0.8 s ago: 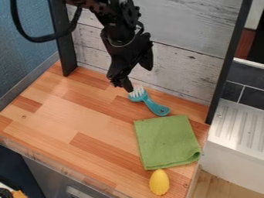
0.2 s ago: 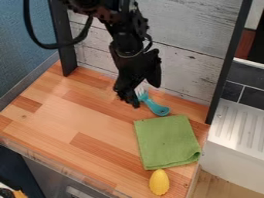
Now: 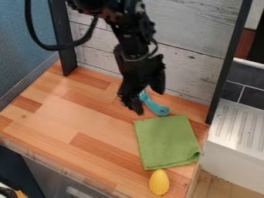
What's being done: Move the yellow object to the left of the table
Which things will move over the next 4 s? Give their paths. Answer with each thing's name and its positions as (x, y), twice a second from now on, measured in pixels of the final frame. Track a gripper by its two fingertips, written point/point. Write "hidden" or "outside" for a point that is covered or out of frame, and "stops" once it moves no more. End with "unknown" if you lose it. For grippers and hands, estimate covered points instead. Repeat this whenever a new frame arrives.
yellow toy corn: (159, 182) (159, 182) (159, 182) (161, 182) (162, 176) (134, 138) (101, 92) (92, 86) (87, 83)
black robot gripper: (141, 113)/(161, 93) (151, 154)/(175, 131) (155, 180)/(179, 158) (158, 190)/(179, 173) (159, 186)/(175, 173) (131, 146)/(144, 133) (100, 100)/(109, 87) (92, 93)/(100, 81) (87, 88)/(94, 78)

